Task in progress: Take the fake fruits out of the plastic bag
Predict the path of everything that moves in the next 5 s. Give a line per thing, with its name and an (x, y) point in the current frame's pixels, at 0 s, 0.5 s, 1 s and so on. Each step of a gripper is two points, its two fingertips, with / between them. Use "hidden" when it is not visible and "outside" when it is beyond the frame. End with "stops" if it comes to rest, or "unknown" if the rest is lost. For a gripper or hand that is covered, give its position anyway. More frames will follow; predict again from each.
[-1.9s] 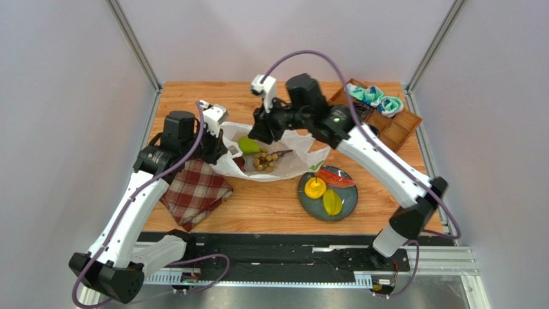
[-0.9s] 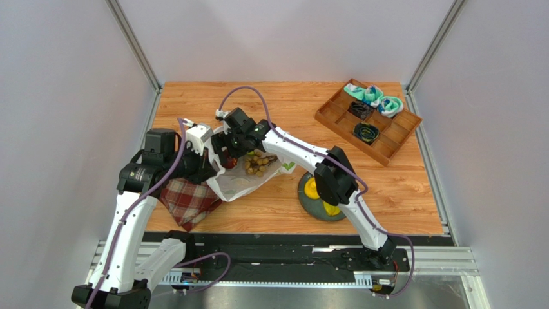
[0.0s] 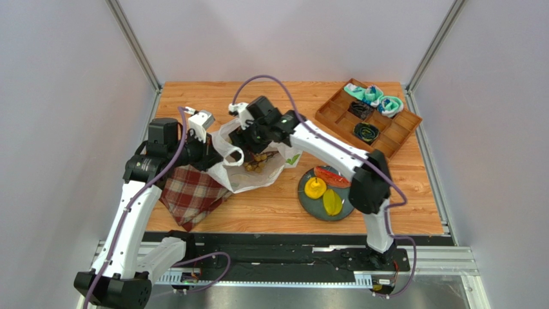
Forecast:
white plastic bag: (253, 157) (249, 153) (254, 156) (254, 156) (254, 157) (254, 159) (254, 156) (243, 156) (238, 155) stops
dark red apple: hidden (289, 159) (347, 197) (348, 196) (346, 194) (346, 194) hidden hidden (347, 194) stops
green pear: hidden (243, 144) (242, 144) (242, 144) (242, 143) (241, 142) (238, 146) (232, 151) hidden hidden hidden
tan longan bunch: (257, 161) (257, 161) (256, 161) (256, 161) (256, 161) (255, 162) (257, 160) (252, 163) (244, 166) (240, 167) (239, 166)
robot's left gripper: (223, 158)/(223, 158) (229, 141)/(229, 141) (229, 142)/(229, 142) (229, 142)/(229, 142) (228, 144)/(228, 144) (225, 151)/(225, 151) (218, 167)/(218, 167) (220, 179)/(220, 179) (220, 181)/(220, 181) (221, 183)/(221, 183) (223, 185)/(223, 185)
robot's right gripper: (237, 160)/(251, 149) (286, 170)/(290, 151) (352, 208)/(355, 188) (351, 206)/(358, 185) (338, 173)/(351, 152) (271, 160)/(276, 141) (232, 158)/(242, 148) (222, 158)/(239, 144) (221, 161)/(237, 147) (221, 156)/(223, 153) (207, 164)/(222, 149)

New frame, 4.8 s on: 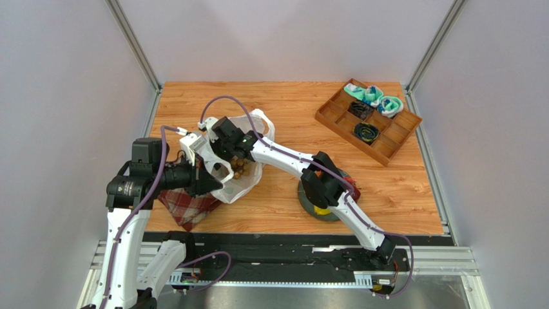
green pear: hidden hidden hidden (219, 132) (237, 142) (290, 180) (335, 212) stops
robot's left gripper: (223, 185)/(223, 185) (224, 185)/(224, 185) (225, 182)/(225, 182) (222, 176)/(222, 176) (222, 164)/(222, 164) (226, 154)/(226, 154) (226, 156)/(226, 156) (226, 158)/(226, 158) stops
robot's right gripper: (212, 164)/(226, 150) (209, 163)/(218, 154) (219, 151)/(226, 145) (221, 146)/(228, 140) (247, 149)/(252, 142) (316, 200)/(317, 189) (351, 216)/(350, 205) (351, 214)/(349, 203) (346, 214)/(344, 204) (345, 216)/(342, 189) (325, 202)/(327, 174)

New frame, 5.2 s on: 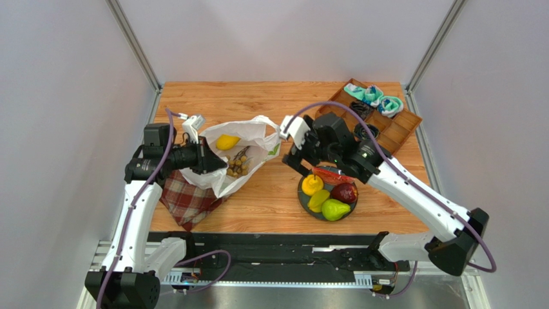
white plastic bag: (232, 156) (232, 156) (250, 136) (256, 156) (259, 163) (259, 161) (259, 161) (257, 164) (258, 162) (257, 158) (258, 166)
tan longan bunch: (238, 163) (238, 163) (249, 150) (266, 159) (278, 158) (276, 159) (273, 161) (273, 163) (273, 163) (268, 161) (270, 167)
yellow mango: (226, 142) (226, 142) (256, 135) hidden (287, 144) (286, 143) (286, 142) hidden hidden (278, 146) (280, 149)
robot's left gripper: (226, 164)/(226, 164) (224, 164)/(224, 164) (214, 140)/(214, 140) (220, 132)/(230, 154) (268, 166)/(268, 169) (276, 155)/(276, 155) (267, 158)/(267, 158) (267, 143)/(265, 158) (273, 143)/(268, 162) (250, 144)/(252, 166) (214, 128)/(231, 150)
robot's right gripper: (291, 163)/(304, 137) (265, 124)/(272, 116) (283, 98)/(283, 98) (292, 157)/(293, 157) (294, 132)/(294, 132) (293, 133)/(293, 133) (285, 129)/(285, 129) (279, 145)/(279, 145) (284, 150)/(284, 150) (270, 116)/(270, 116) (278, 135)/(278, 135)

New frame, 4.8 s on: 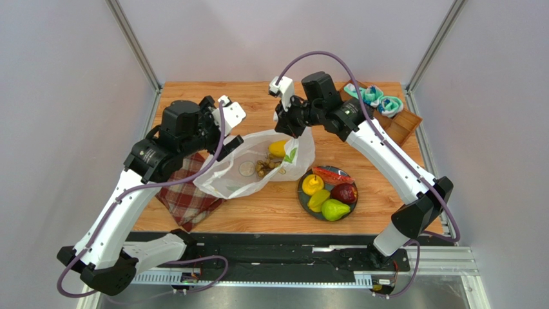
white plastic bag: (257, 163) (259, 170) (261, 173) (265, 173) (269, 168) (270, 159) (257, 145) (248, 158) (245, 173) stops
tan longan bunch: (269, 166) (275, 168) (275, 169) (278, 167) (276, 168) (271, 165) (252, 155) (246, 163) (242, 171) (237, 174) (236, 175)
yellow mango: (280, 149) hidden (287, 152) (288, 154) (286, 151) (281, 147) (261, 147) (253, 150) hidden hidden hidden
robot's left gripper: (218, 117)/(235, 141) (230, 152)/(244, 171) (232, 160)/(242, 183) (235, 187)/(237, 212) (242, 192)/(239, 218) (248, 197)/(248, 197) (226, 114)/(226, 114) (234, 184)/(234, 184) (230, 172)/(230, 172) (229, 169)/(229, 169) (229, 167)/(229, 167)
robot's right gripper: (276, 130)/(276, 130) (280, 135)/(280, 135) (285, 139)/(285, 139) (287, 132)/(288, 132) (285, 127)/(285, 127) (284, 120)/(284, 120) (273, 95)/(274, 95) (295, 161)/(309, 141) (258, 161)/(262, 134) (244, 169)/(244, 167) (247, 180)/(250, 159)

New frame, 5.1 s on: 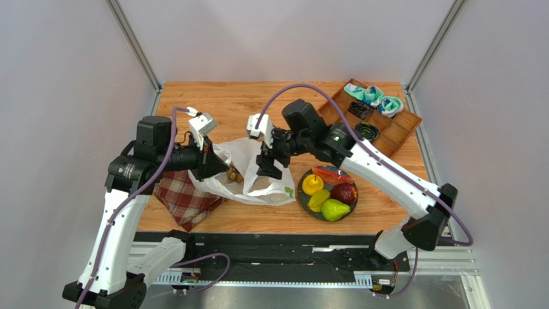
white plastic bag: (244, 175) (245, 173) (246, 170) (256, 156) (254, 160) (250, 167) (246, 175) (237, 172) (231, 171) (236, 173) (242, 176)
tan longan bunch: (236, 175) (237, 175) (241, 170) (249, 161) (244, 167) (243, 173) (243, 179) (240, 177) (236, 173) (239, 173) (242, 174)
yellow mango: hidden hidden hidden (256, 152) (252, 153) (248, 160) (245, 167) hidden hidden hidden (244, 156)
robot's left gripper: (229, 167)/(229, 167) (231, 167)/(231, 167) (231, 166)/(231, 166) (224, 162)/(224, 162) (228, 172)/(228, 172) (222, 198)/(222, 198) (222, 211)/(222, 211) stops
robot's right gripper: (257, 174)/(261, 151) (263, 190)/(260, 164) (268, 170)/(268, 170) (299, 150)/(320, 134) (249, 167)/(249, 166) (250, 180)/(250, 180) (236, 166)/(254, 157) (233, 158)/(252, 152) (232, 152)/(245, 149) (241, 151)/(241, 151) (248, 154)/(248, 154)

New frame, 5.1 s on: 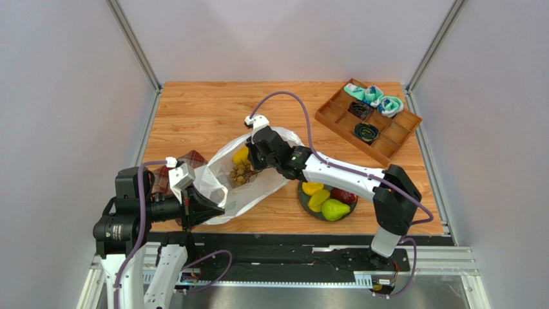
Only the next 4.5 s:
white plastic bag: (244, 177) (241, 178) (238, 180) (243, 172) (250, 162) (236, 150) (220, 137) (222, 149) (225, 163) (225, 164)
tan longan bunch: (243, 174) (259, 160) (275, 145) (283, 139) (289, 134) (257, 124) (223, 114) (249, 143) (279, 176) (281, 178)
yellow mango: (244, 156) (247, 157) (251, 157) (261, 162) (273, 168) (253, 168) (231, 168) (234, 179) (237, 192) (239, 192)
robot's left gripper: (225, 209)/(225, 209) (227, 200)/(227, 200) (225, 183)/(225, 183) (223, 176)/(223, 176) (220, 136)/(220, 136) (215, 103)/(215, 103) (199, 79)/(199, 79) (210, 114)/(210, 114) (217, 139)/(217, 139) (218, 139)/(218, 139)
robot's right gripper: (249, 158)/(249, 158) (239, 152)/(240, 152) (284, 104)/(285, 103) (326, 110)/(327, 110) (275, 103)/(275, 103) (241, 79)/(241, 79) (219, 68)/(219, 68) (244, 144)/(244, 144) (278, 144)/(293, 142) (284, 159)/(303, 151)

